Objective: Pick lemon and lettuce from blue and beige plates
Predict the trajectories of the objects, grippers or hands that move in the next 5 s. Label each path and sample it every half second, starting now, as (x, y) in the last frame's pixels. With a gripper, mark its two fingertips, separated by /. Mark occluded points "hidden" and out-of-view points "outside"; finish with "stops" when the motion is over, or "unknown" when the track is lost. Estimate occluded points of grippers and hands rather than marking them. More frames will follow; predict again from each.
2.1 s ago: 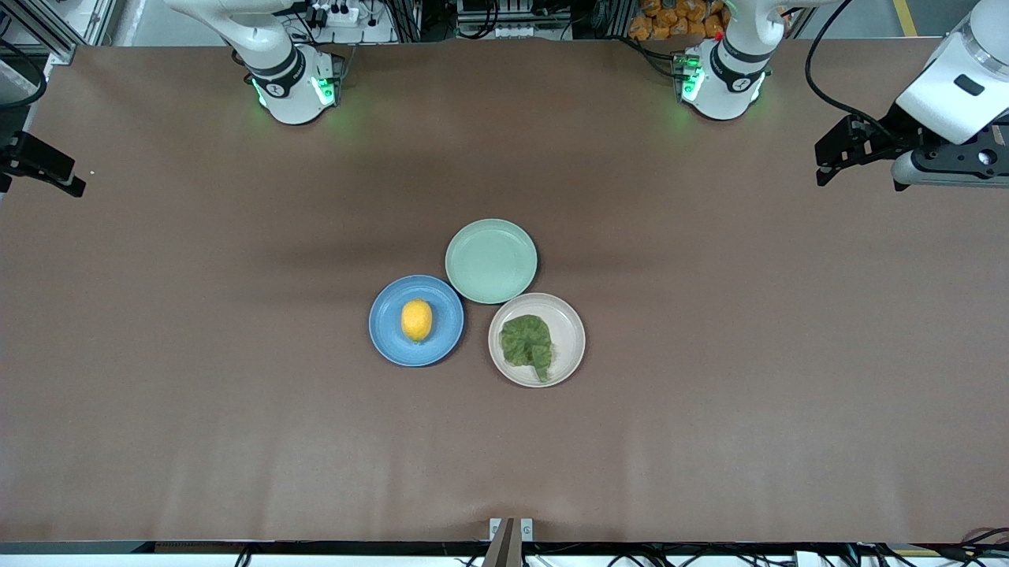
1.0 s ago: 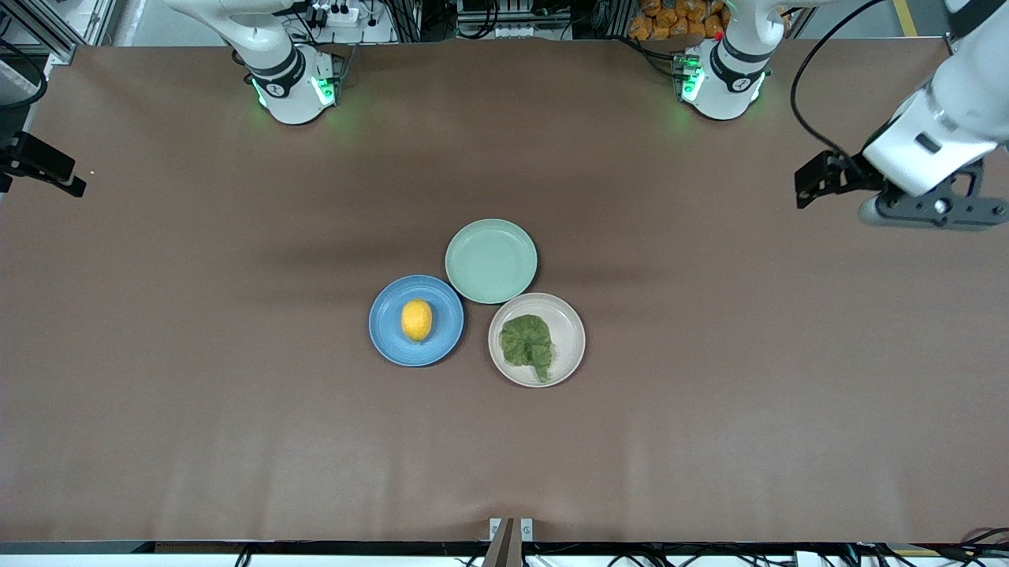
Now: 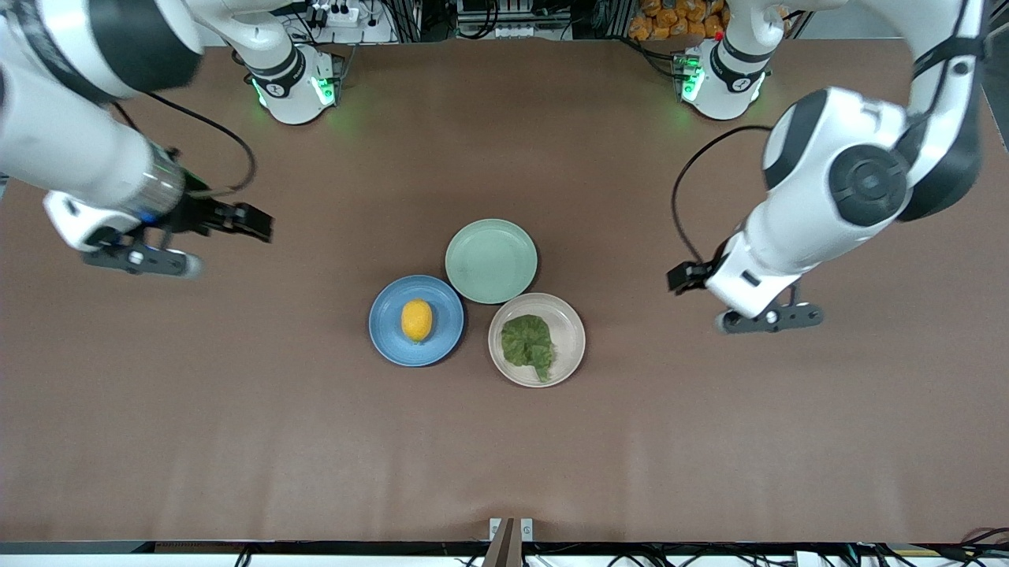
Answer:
yellow lemon: (416, 320) (416, 320) (416, 320) (416, 320) (416, 320) (416, 320) (416, 320) (415, 320) (403, 321) (348, 319) (267, 317)
green lettuce leaf: (527, 343) (527, 343) (527, 343) (527, 343) (527, 343) (527, 343) (527, 343) (526, 344) (522, 345) (529, 347) (546, 352)
robot's left gripper: (677, 291)/(731, 287) (602, 331)/(648, 318) (544, 344)/(588, 337) (519, 347)/(561, 342) (514, 350)/(555, 345) (503, 343)/(543, 340) (508, 348)/(549, 346) (514, 351)/(554, 349) (520, 354)/(547, 353) (532, 357)/(533, 357) (542, 358)/(544, 358)
robot's right gripper: (213, 230)/(269, 236) (310, 272)/(359, 280) (377, 290)/(422, 294) (391, 302)/(434, 305) (392, 314)/(434, 317) (393, 322)/(433, 325) (399, 321)/(436, 324) (406, 322)/(432, 324) (392, 320)/(420, 322) (335, 313)/(366, 315) (261, 315)/(293, 315)

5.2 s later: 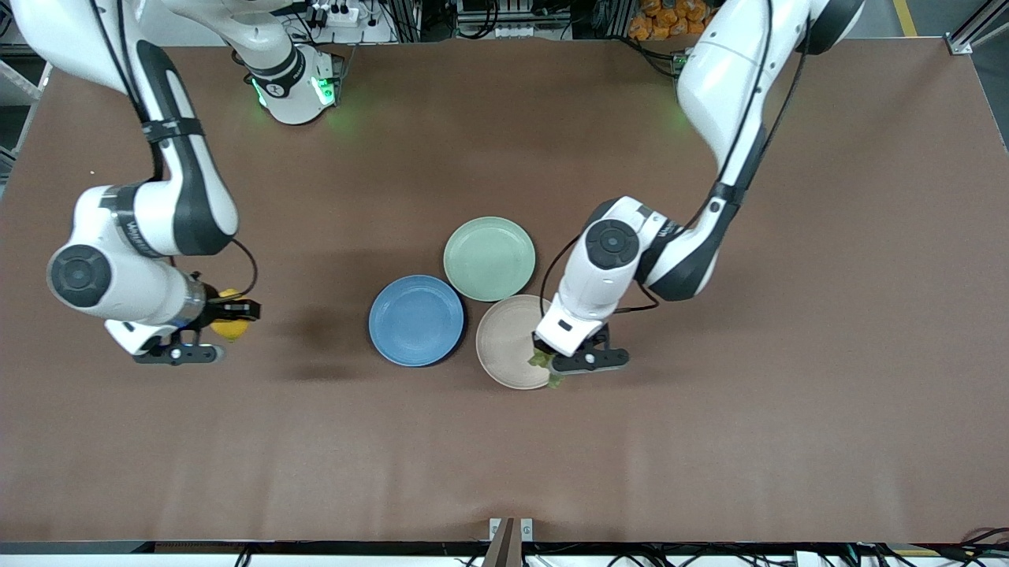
yellow lemon: (230, 317) (209, 314) (217, 310) (229, 306) (236, 306) stops
green lettuce leaf: (553, 354) (631, 374) (700, 376) (730, 370) (723, 364) stops
robot's left gripper: (558, 357)/(559, 357) (629, 375)/(630, 375) (712, 377)/(714, 377) (738, 373)/(752, 372) (729, 358)/(773, 355) (756, 311)/(802, 307) (763, 274)/(812, 270) (798, 268)/(856, 264) (819, 220)/(884, 219) (838, 190)/(907, 189) (840, 180)/(911, 181)
robot's right gripper: (220, 316)/(252, 316) (197, 319)/(228, 316) (207, 312)/(236, 309) (219, 309)/(246, 307) (230, 308)/(256, 306) (215, 315)/(255, 313) (185, 316)/(229, 313) (160, 288)/(207, 287) (101, 245)/(158, 244) (54, 210)/(116, 211) (26, 157)/(93, 157)

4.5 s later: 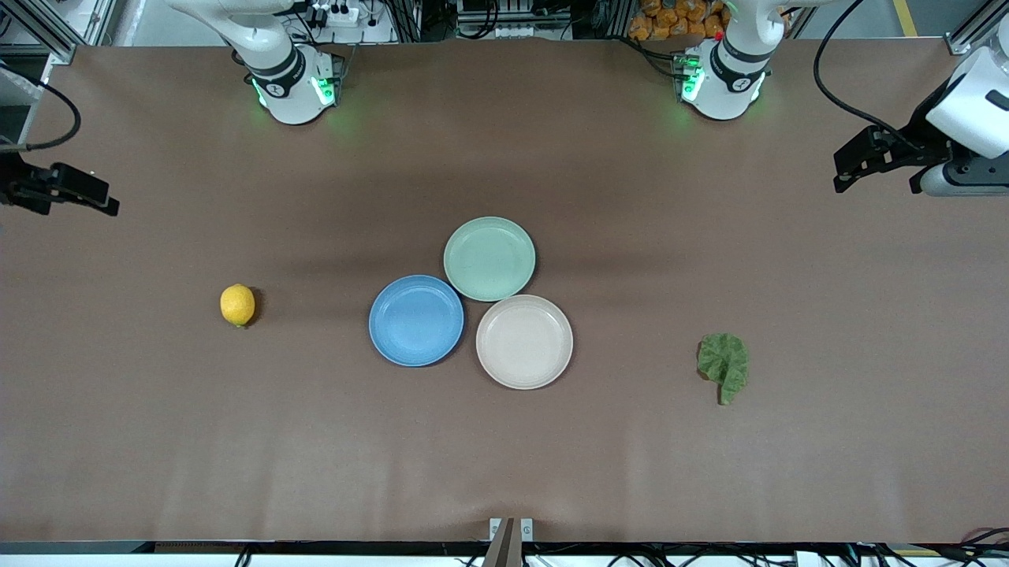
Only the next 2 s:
robot's right gripper: (52, 207)/(115, 208) (24, 153)/(92, 153) (8, 154)/(78, 155) stops

